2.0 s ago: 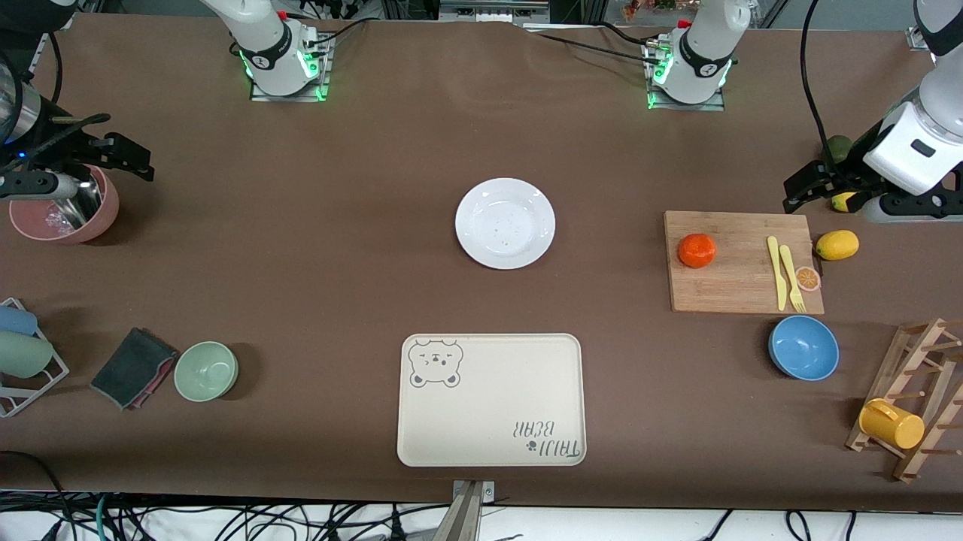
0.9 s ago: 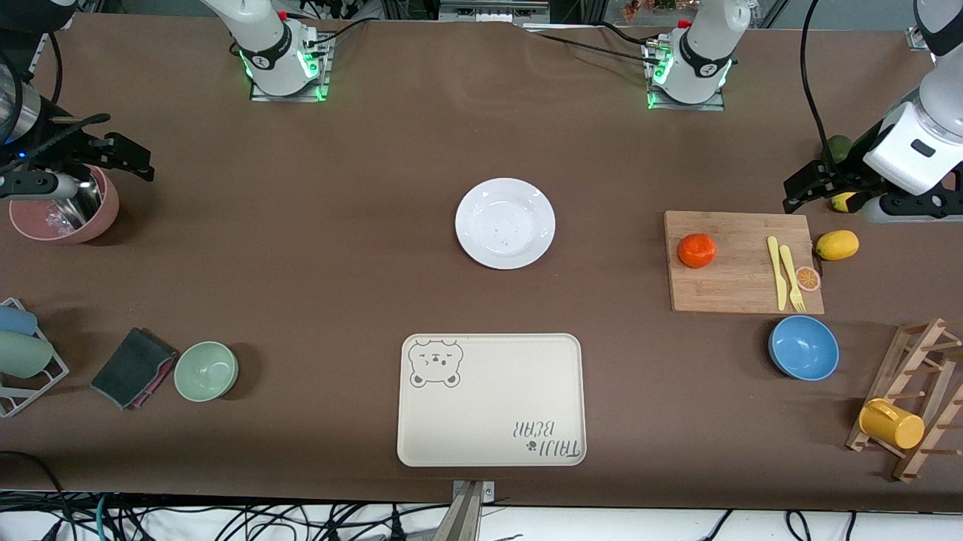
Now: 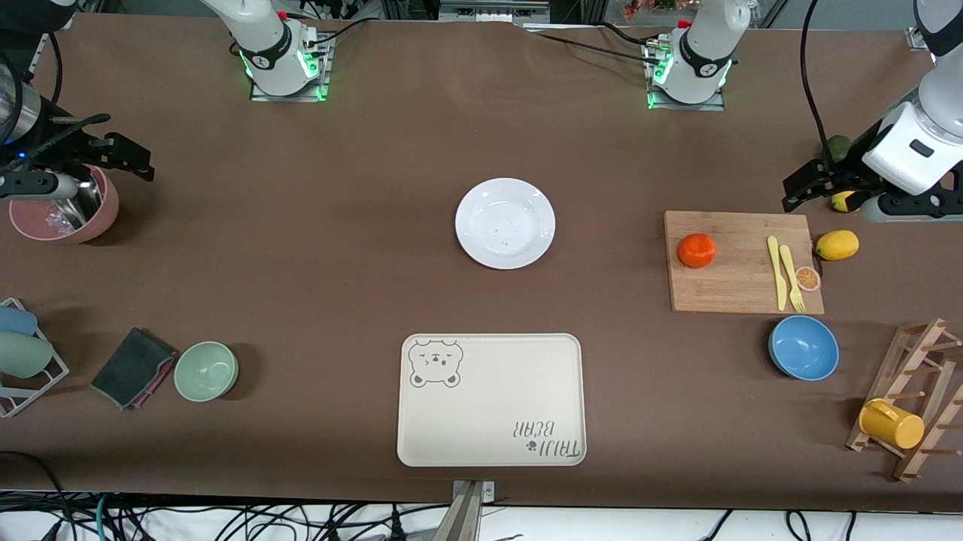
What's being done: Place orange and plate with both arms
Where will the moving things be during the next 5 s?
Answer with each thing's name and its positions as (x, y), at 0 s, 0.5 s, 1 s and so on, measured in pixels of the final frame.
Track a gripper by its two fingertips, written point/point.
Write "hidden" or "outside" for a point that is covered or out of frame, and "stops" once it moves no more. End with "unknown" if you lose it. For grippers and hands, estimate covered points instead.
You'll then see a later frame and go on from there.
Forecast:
robot's left gripper: (786, 207)/(844, 206) (786, 207)/(844, 206) (776, 200)/(833, 201) (753, 209)/(808, 211) (718, 244)/(769, 248) (687, 249)/(732, 253) (668, 244)/(710, 248) (678, 245)/(720, 250) (678, 249)/(719, 253) (678, 252)/(711, 256) (617, 239)/(651, 242)

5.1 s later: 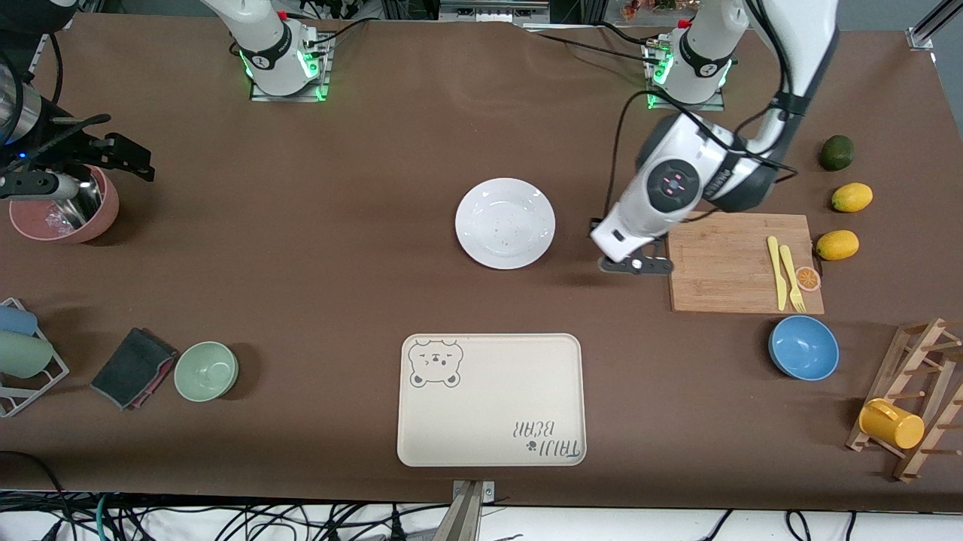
orange: hidden (537, 212) hidden hidden (517, 221) (515, 223) (515, 222) (515, 222) (515, 222) (517, 224) (515, 234)
robot's left gripper: (601, 237)/(636, 239) (512, 214)/(545, 210) (498, 215)/(528, 208) (515, 224)/(554, 213) (594, 224)/(644, 215) (716, 224)/(772, 222) (768, 217)/(822, 223) (777, 203)/(833, 207) stops
robot's right gripper: (91, 176)/(149, 176) (91, 176)/(149, 176) (109, 186)/(164, 185) (233, 214)/(272, 209) (336, 231)/(368, 227) (399, 224)/(423, 217) (424, 220)/(448, 212) (443, 226)/(468, 219) (457, 230)/(475, 224) (465, 230)/(466, 229) (461, 237)/(463, 236)

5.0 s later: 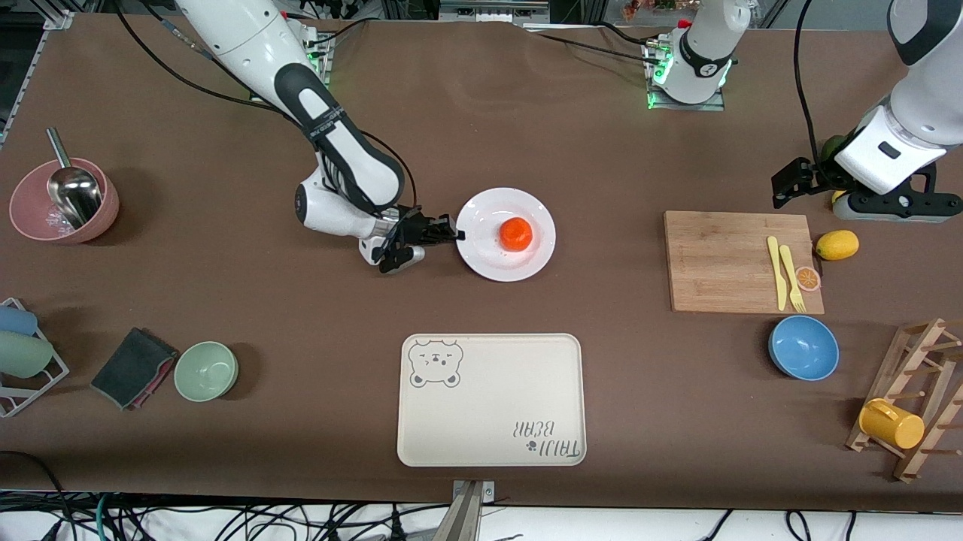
orange: (515, 234) (513, 257) (495, 323) (486, 359) (481, 386) (485, 383) stops
white plate: (506, 234) (495, 259) (477, 315) (471, 351) (469, 378) (474, 376) stops
robot's right gripper: (461, 237)/(462, 236) (449, 254)/(450, 253) (426, 303)/(427, 303) (412, 357)/(413, 357) (426, 362)/(427, 362) (433, 358)/(434, 358) (431, 359)/(436, 359) (408, 371)/(422, 369) (391, 369)/(411, 355) (334, 344)/(360, 327) (280, 313)/(315, 303)

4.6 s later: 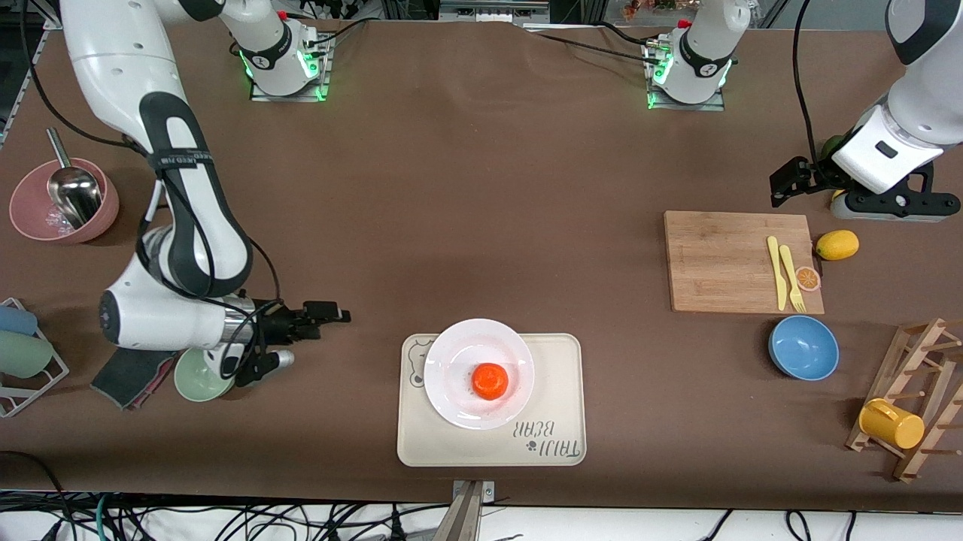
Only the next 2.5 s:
robot's right gripper: (320, 334)/(348, 318) (267, 310)/(305, 302) (210, 272)/(257, 274) (168, 220)/(221, 228) (106, 169)/(160, 179) (94, 171)/(149, 180)

